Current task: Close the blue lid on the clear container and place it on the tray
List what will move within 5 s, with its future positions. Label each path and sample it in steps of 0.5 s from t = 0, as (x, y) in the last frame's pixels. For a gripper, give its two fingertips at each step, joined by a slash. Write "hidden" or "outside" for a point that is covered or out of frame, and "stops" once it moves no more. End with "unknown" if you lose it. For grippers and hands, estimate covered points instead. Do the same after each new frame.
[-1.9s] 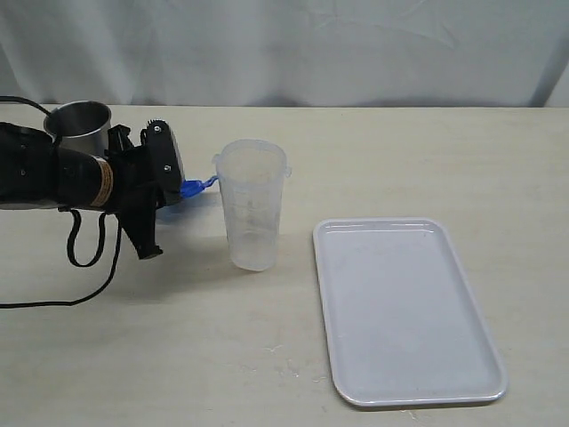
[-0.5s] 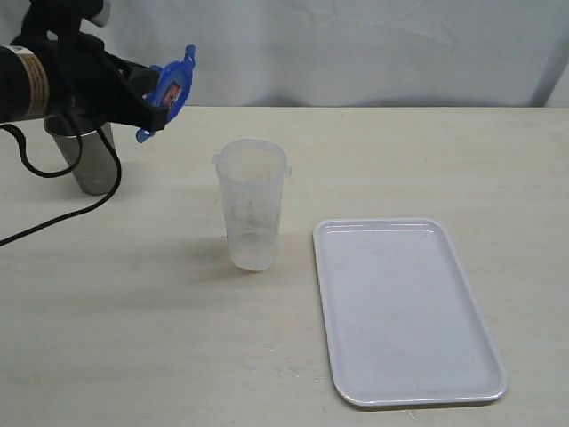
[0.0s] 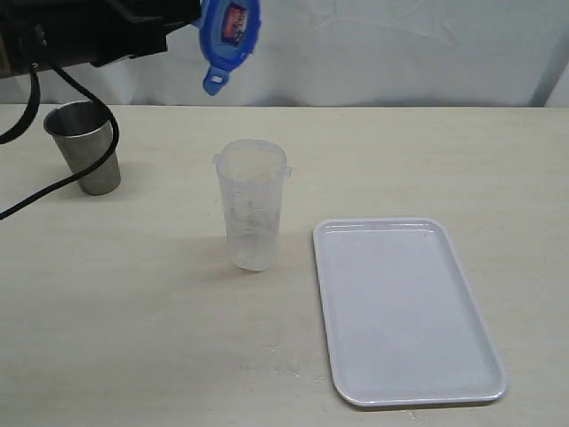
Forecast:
blue lid: (230, 27) (305, 43) (309, 85) (297, 134) (283, 140) (278, 138) (282, 144) (281, 151) (277, 155) stops
left gripper: (201, 11)/(200, 18) (252, 20)/(251, 28) (269, 58)/(269, 68) (269, 106)/(269, 117) (256, 111)/(256, 122) (249, 108)/(249, 120) (253, 112)/(253, 125) (254, 119)/(254, 131) (251, 123)/(251, 134) stops

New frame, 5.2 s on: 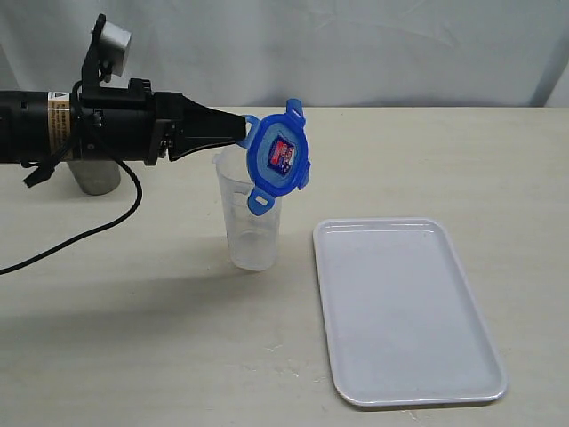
blue lid: (277, 156) (276, 150) (259, 132) (259, 135) (271, 139) (283, 144) (290, 146) (289, 141) (289, 141) (286, 140) (284, 145)
left gripper: (246, 124)/(246, 134) (245, 119)/(245, 130) (220, 102)/(219, 113) (221, 103)/(220, 115) (236, 108)/(235, 120) (251, 112)/(251, 124) (259, 113)/(259, 125) (259, 108)/(259, 121) (259, 108)/(259, 120) (257, 108)/(257, 121) (256, 114)/(256, 126)
right gripper: outside outside outside outside outside outside outside outside outside (396, 148)/(396, 157) (360, 135)/(360, 145)

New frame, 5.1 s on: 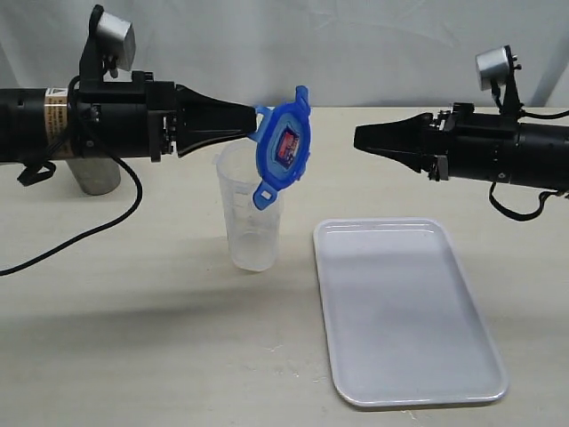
blue lid: (284, 146) (277, 157) (279, 148) (274, 147) (268, 147) (261, 147) (258, 146) (254, 150) (254, 154) stops
left gripper: (256, 115)/(256, 127) (250, 126)/(250, 137) (248, 118)/(248, 129) (239, 118)/(239, 128) (228, 119)/(228, 129) (220, 121)/(220, 130) (217, 121)/(217, 130) (213, 127)/(213, 136) (213, 130)/(213, 139) (214, 134)/(213, 143) (215, 139)/(214, 147)
right gripper: (355, 133)/(355, 143) (357, 126)/(357, 137) (321, 109)/(323, 121) (303, 102)/(306, 114) (288, 96)/(293, 109) (273, 123)/(276, 134) (261, 124)/(266, 135) (260, 125)/(265, 137) (262, 129)/(266, 141) (263, 132)/(267, 144) (264, 135)/(269, 146)

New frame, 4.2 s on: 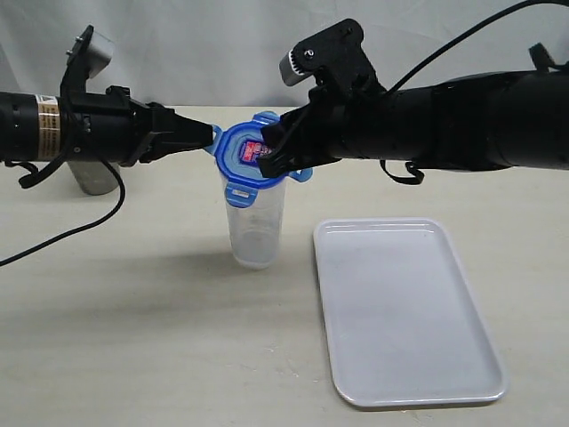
left gripper: (213, 132)/(212, 141) (214, 136)/(213, 145) (215, 141)/(215, 149) (216, 141)/(215, 149) (213, 125)/(212, 134) (218, 128)/(217, 138) (213, 123)/(212, 133) (202, 121)/(201, 131) (207, 138)/(206, 149) (213, 155)/(215, 175) (216, 168)/(223, 204)
right gripper: (262, 131)/(266, 142) (264, 133)/(268, 144) (265, 136)/(269, 146) (266, 137)/(270, 148) (266, 137)/(270, 148) (266, 137)/(270, 148) (265, 123)/(270, 134) (254, 132)/(259, 143) (245, 148)/(250, 159) stops

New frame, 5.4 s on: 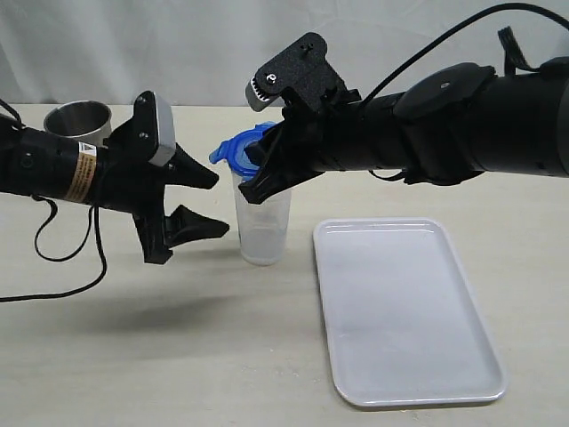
blue lid: (262, 154) (262, 155) (262, 155) (262, 156) (262, 160) (262, 164) (263, 168) (265, 169) (260, 167) stops
left gripper: (218, 179)/(229, 228) (237, 184)/(251, 230) (256, 190)/(274, 232) (271, 194)/(291, 233) (271, 195)/(291, 235) (271, 197)/(290, 237) stops
right gripper: (245, 149)/(251, 160) (245, 149)/(251, 160) (245, 149)/(251, 160) (249, 140)/(255, 151) (267, 94)/(274, 106) (285, 48)/(293, 61) (314, 15)/(323, 29) (388, 35)/(394, 51) (340, 1)/(357, 12) (304, 81)/(336, 103) (252, 222)/(269, 224)

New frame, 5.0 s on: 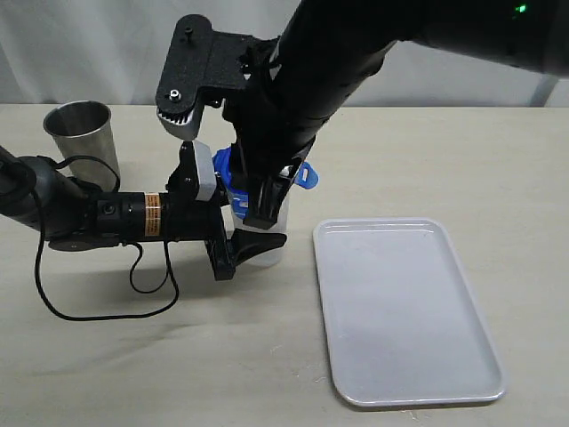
blue lid: (260, 167) (260, 167) (261, 165) (257, 163) (251, 160) (247, 158) hidden hidden (252, 162) (255, 162) (260, 162)
clear plastic container: (260, 207) (260, 208) (260, 208) (257, 206) (252, 206) (247, 202) (246, 201) (246, 201) (248, 203) (251, 205) (254, 207)
left gripper: (269, 197)/(286, 238) (269, 198)/(286, 239) (269, 197)/(286, 238) (267, 196)/(284, 236) (261, 193)/(279, 233) (255, 189)/(273, 228) (252, 187)/(269, 227) (252, 187)/(268, 228) (255, 188)/(270, 231) (259, 189)/(272, 234) (263, 189)/(275, 237)
right gripper: (252, 222)/(269, 224) (248, 240)/(265, 243) (252, 242)/(269, 245) (243, 238)/(260, 240) (237, 236)/(256, 238) (243, 238)/(261, 239) (248, 243)/(267, 243) (255, 248)/(276, 247) (267, 251)/(288, 250) (267, 239)/(290, 240) (263, 222)/(290, 226)

